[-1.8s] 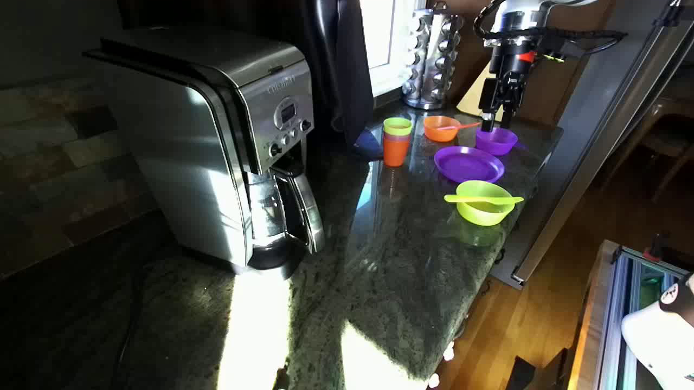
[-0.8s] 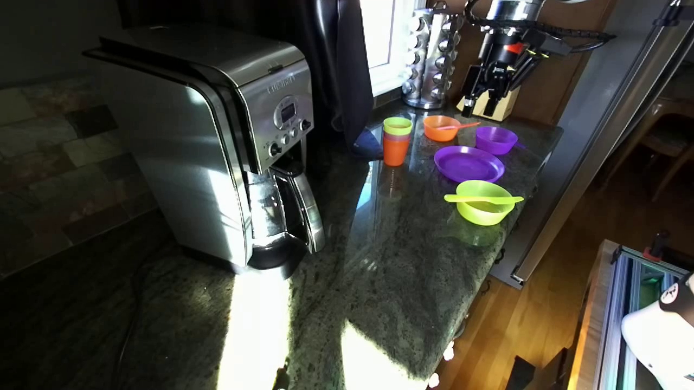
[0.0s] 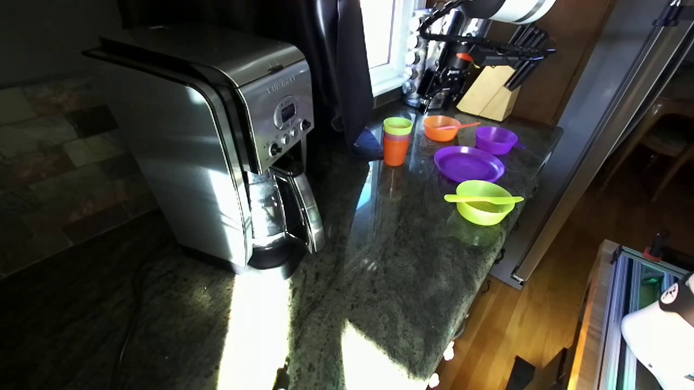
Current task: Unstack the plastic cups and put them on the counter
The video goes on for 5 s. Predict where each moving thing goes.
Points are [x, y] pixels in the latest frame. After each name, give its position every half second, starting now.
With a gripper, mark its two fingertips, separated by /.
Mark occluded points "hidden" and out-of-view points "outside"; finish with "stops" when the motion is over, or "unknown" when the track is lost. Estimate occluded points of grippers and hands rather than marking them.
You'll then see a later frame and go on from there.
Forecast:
green plastic cup: [397, 135] [397, 135] [397, 135] [396, 133] [394, 129] [393, 125] [395, 109] [410, 93] [420, 88] [418, 110] [414, 122]
gripper: [444, 110]/[423, 114] [431, 112]/[410, 117] [419, 116]/[403, 119] [408, 121]/[405, 122] [406, 120]/[405, 120] [404, 112]/[403, 112] [406, 94]/[405, 94] [421, 59]/[420, 59] [437, 75]/[437, 75] [431, 98]/[431, 98] [426, 110]/[425, 110]

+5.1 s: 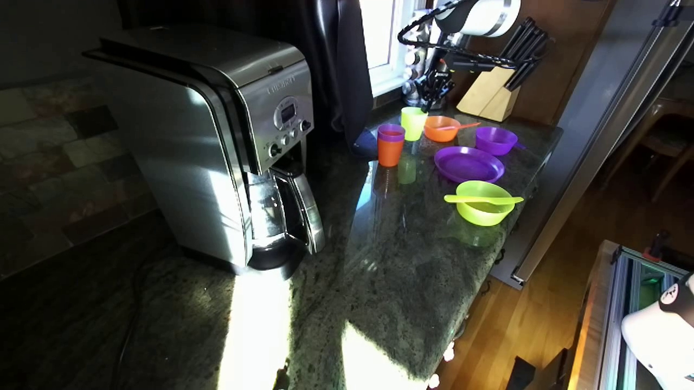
gripper: [426, 112]/[425, 112] [422, 121]/[421, 121] [425, 115]/[411, 116] [426, 109]/[403, 109] [432, 119]/[409, 120] [430, 125]/[408, 126] [423, 129]/[405, 130] [416, 129]/[400, 129] [408, 131]/[399, 131] [402, 131]/[401, 131] [400, 125]/[399, 125]

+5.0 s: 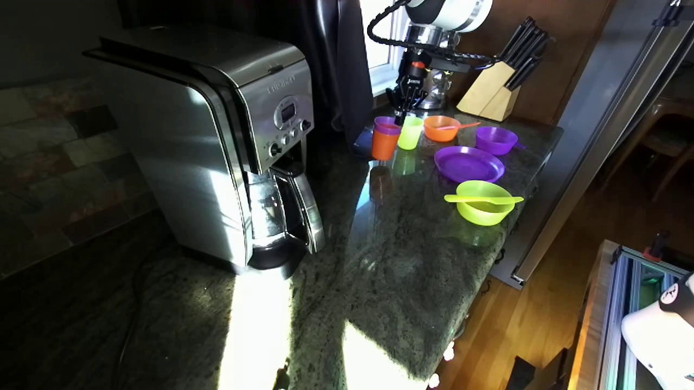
purple plastic cup: [385, 134] [388, 135] [398, 142] [399, 145] [399, 143] [398, 132] [402, 116] [412, 110] [418, 128] [414, 146] [407, 159]
orange plastic cup: [384, 142] [387, 142] [397, 149] stops
gripper: [400, 125]/[399, 125] [403, 125]/[402, 125] [410, 130]/[410, 130] [412, 133]/[410, 133] [412, 132]/[411, 133] [411, 122]/[411, 123] [416, 105]/[415, 105] [427, 93]/[426, 93] [430, 111]/[429, 111] [425, 133]/[425, 134] [416, 146]/[416, 146]

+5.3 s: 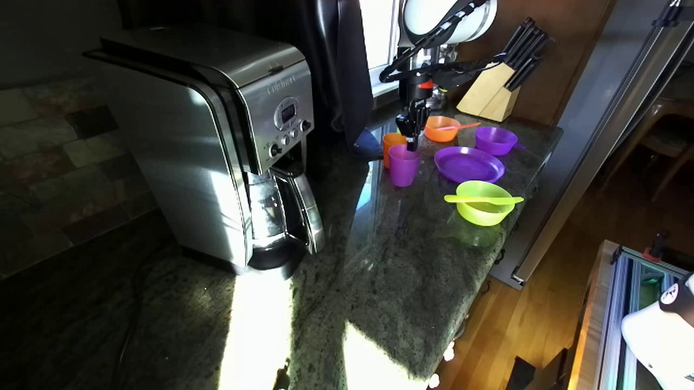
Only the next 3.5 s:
gripper: [413, 149]/[413, 150] [411, 152]/[410, 152] [415, 147]/[405, 153] [418, 130]/[401, 139] [430, 103]/[413, 110] [444, 77]/[430, 84] [455, 60]/[442, 68] [456, 59]/[443, 66]

